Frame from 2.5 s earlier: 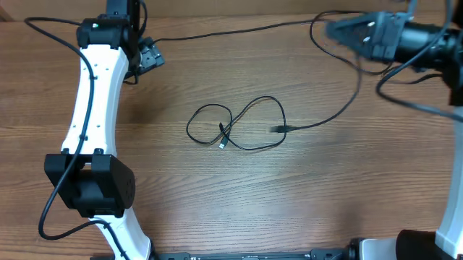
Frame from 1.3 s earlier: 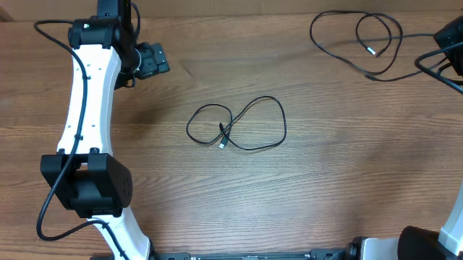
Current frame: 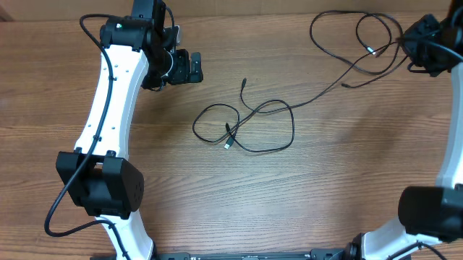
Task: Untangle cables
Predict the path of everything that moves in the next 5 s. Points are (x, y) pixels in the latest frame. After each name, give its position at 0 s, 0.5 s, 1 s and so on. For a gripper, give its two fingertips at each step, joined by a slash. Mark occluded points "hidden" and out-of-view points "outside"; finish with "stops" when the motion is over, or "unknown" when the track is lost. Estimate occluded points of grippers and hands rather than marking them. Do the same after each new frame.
long black cable: (329, 83) (337, 88) (344, 93) (347, 97) stops
robot's right gripper: (407, 49)/(407, 49) (431, 68)/(431, 68) (445, 86)/(446, 87) (449, 85)/(460, 101) (412, 80)/(427, 99) (342, 70)/(361, 85) (267, 93)/(295, 99) (262, 97)/(282, 107) (251, 97)/(271, 107) (244, 105)/(263, 115) (248, 112)/(268, 120)

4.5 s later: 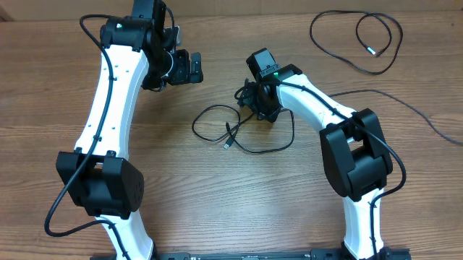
long black cable: (347, 101) (348, 101) (350, 98) (355, 95) (356, 94) (358, 93) (359, 92) (359, 92) (364, 92) (382, 96) (394, 104)
robot's right gripper: (244, 105)/(263, 115) (248, 112)/(268, 120) (264, 109)/(285, 117) (272, 103)/(292, 113) (282, 88)/(302, 97) (254, 92)/(274, 87) (256, 98)/(270, 93) (260, 95)/(265, 93) (262, 83)/(262, 83) (316, 58)/(316, 58) (365, 95)/(365, 95)

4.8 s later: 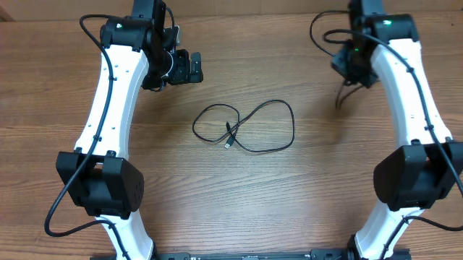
long black cable: (394, 101) (394, 108) (391, 111) (388, 114) (376, 117) (373, 117) (373, 117) (371, 116) (361, 111) (349, 109) (347, 108)
robot's right gripper: (351, 80)/(351, 80) (369, 100)/(369, 100) (385, 107)/(389, 111) (374, 94)/(397, 119) (355, 90)/(380, 111) (344, 99)/(358, 111) (341, 107)/(351, 115) (344, 111)/(344, 111) (327, 94)/(327, 94) (311, 96)/(311, 96) (337, 62)/(368, 75)

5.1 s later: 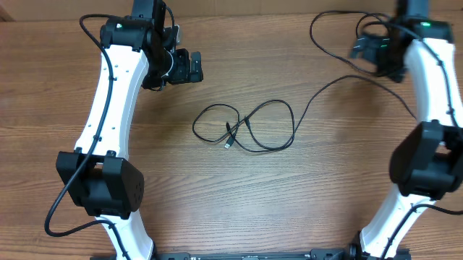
robot's right gripper: (359, 55)/(389, 72) (461, 80)/outside outside outside outside outside outside outside outside (462, 76)/(462, 76) outside

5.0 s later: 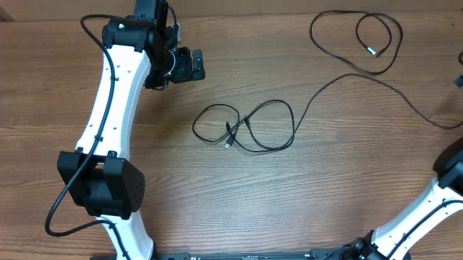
robot's left gripper: (170, 81)/(204, 75) (170, 81)/(204, 74) (170, 81)/(204, 74) (170, 80)/(204, 73) (170, 79)/(204, 72) (172, 78)/(206, 72) (168, 79)/(203, 72) (164, 98)/(200, 90) (143, 106)/(185, 97) (142, 118)/(184, 108) (145, 128)/(184, 116)
robot's right gripper: outside (462, 120)/outside (462, 123)/(462, 123) (458, 82)/(458, 82) (429, 67)/(435, 72) (375, 70)/(389, 81) (349, 83)/(364, 97) (309, 98)/(331, 105) (308, 116)/(333, 121) (286, 111)/(317, 117) (255, 113)/(283, 111)

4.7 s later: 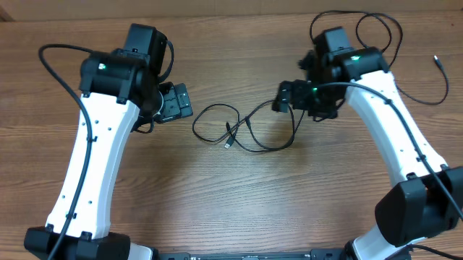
long black cable: (343, 97) (343, 97) (343, 97) (343, 97) (346, 96) (353, 93) (361, 90) (373, 92) (377, 91) (378, 96) (378, 99)
robot's right gripper: (273, 109)/(305, 112) (253, 119)/(272, 116) (246, 126)/(261, 122) (246, 133)/(256, 130) (253, 136)/(254, 135) (259, 128)/(259, 128) (296, 98)/(296, 98) (366, 103)/(366, 103) (386, 92)/(386, 92) (380, 93)/(392, 100) (351, 87)/(373, 99)

